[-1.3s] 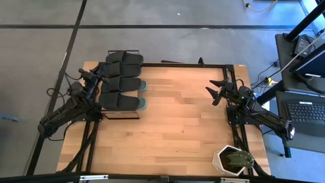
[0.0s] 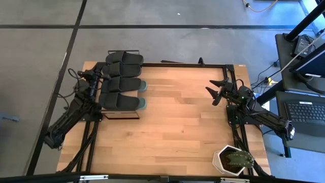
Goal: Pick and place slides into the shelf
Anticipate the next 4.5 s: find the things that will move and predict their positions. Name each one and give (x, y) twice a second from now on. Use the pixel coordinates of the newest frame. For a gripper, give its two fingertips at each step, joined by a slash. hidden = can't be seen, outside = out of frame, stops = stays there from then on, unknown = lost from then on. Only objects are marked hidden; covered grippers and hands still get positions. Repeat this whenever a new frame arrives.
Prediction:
robot's left gripper: (99, 63)/(99, 63) (93, 62)/(93, 62) (88, 61)/(88, 61) stops

